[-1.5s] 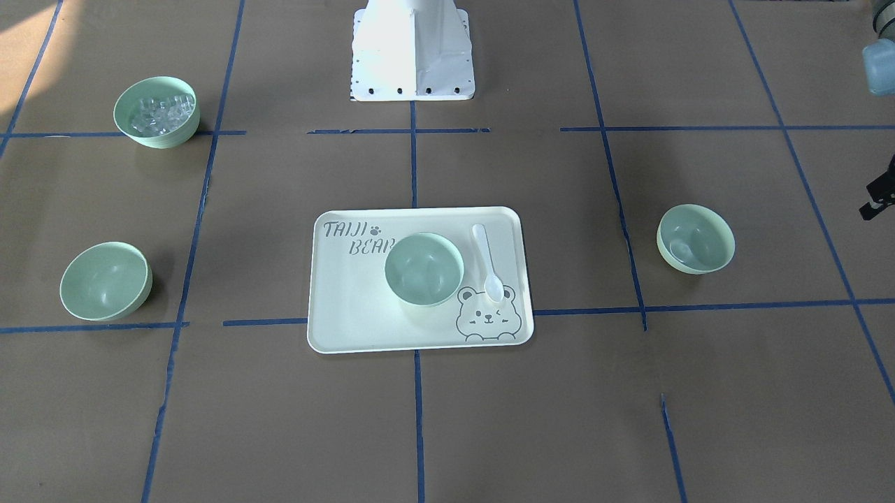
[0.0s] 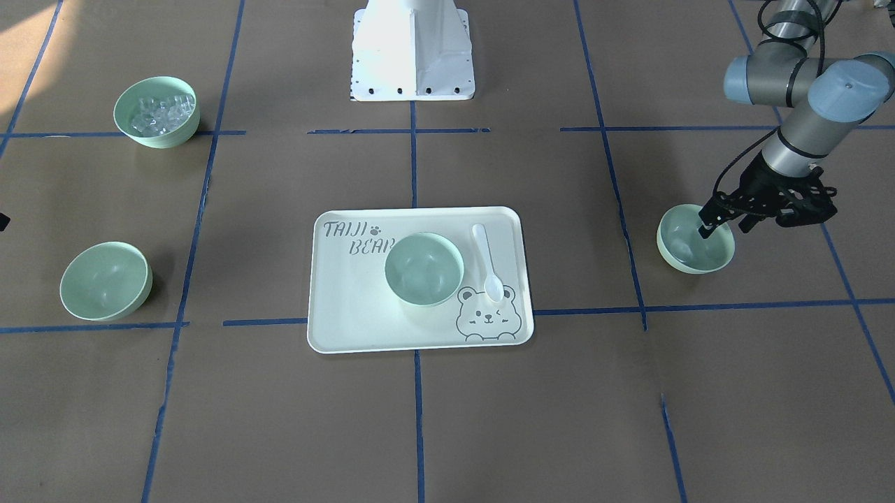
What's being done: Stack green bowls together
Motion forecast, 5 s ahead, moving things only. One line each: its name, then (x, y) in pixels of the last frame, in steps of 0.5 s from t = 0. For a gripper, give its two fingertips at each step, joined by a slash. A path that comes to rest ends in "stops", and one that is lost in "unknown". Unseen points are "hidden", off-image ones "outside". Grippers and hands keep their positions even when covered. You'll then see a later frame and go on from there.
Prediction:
empty green bowl: (695, 239) (695, 225) (695, 211) (685, 204) (638, 214) (564, 219) (499, 227) (448, 244) (429, 254) (427, 261) (425, 265)
empty green bowl: (106, 281) (106, 281) (106, 281) (106, 281) (106, 281) (105, 281) (103, 279) (95, 272) (108, 270) (131, 270) (171, 267)
robot's left gripper: (741, 230)/(702, 234) (723, 235)/(705, 237) (718, 209)/(715, 210) (713, 204)/(711, 204) (665, 209)/(662, 209) (584, 210)/(581, 211) (516, 211)/(514, 213) (471, 225)/(469, 226) (452, 244)/(450, 245) (463, 236)/(445, 245) (507, 222)/(465, 237)
robot's right gripper: (5, 226)/outside (17, 227)/outside (40, 227)/outside (60, 241)/(6, 242) (84, 277)/(31, 280) (95, 286)/(45, 289) (83, 288)/(75, 289) (81, 279)/(78, 280) (65, 280)/(63, 280) (69, 276)/(67, 277) (155, 279)/(152, 280)

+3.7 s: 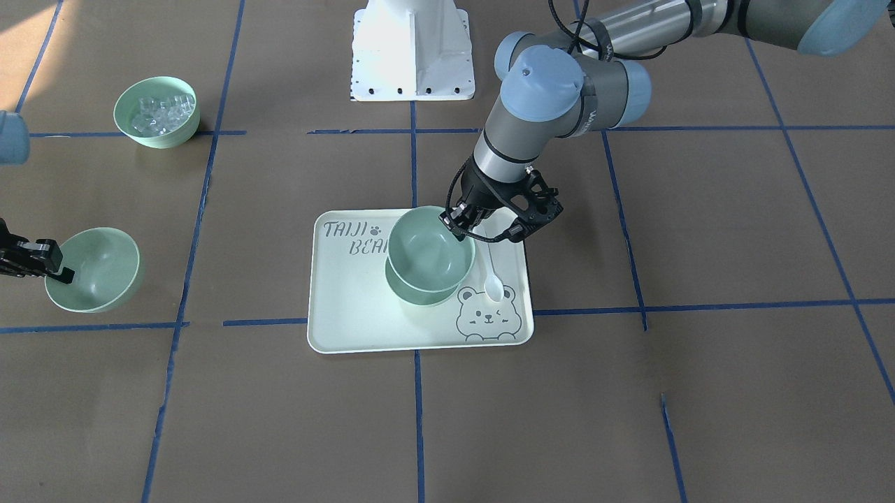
empty green bowl: (92, 270) (116, 270) (139, 270) (206, 263) (308, 251) (410, 239) (427, 244) (427, 251) (427, 259) stops
robot's left gripper: (461, 234)/(459, 235) (452, 246)/(450, 247) (475, 225)/(446, 239) (528, 226)/(483, 240) (629, 235)/(577, 242) (757, 251)/(698, 254) (832, 250)/(768, 251) (845, 248)/(782, 249) (862, 247)/(797, 247) (880, 246)/(815, 247) outside/(844, 227)
robot's right gripper: (72, 278)/(70, 279) (64, 280)/(62, 280) (79, 277)/(76, 278) (207, 275)/(204, 275) (345, 257)/(342, 258) (391, 246)/(388, 247) (393, 247)/(390, 247) (393, 253)/(390, 254) (391, 258)/(387, 258) (395, 257)/(353, 259) (289, 249)/(229, 253)

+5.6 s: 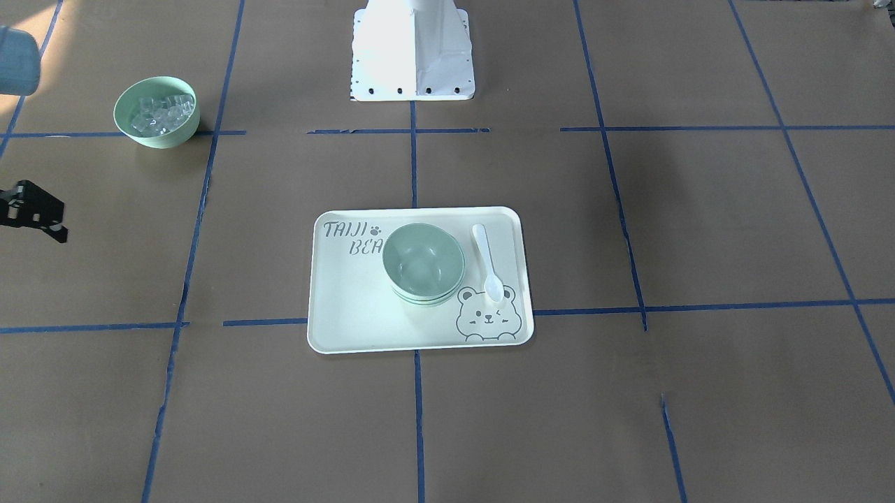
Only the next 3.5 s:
robot's right gripper: (71, 238)/(4, 253) outside outside outside stops

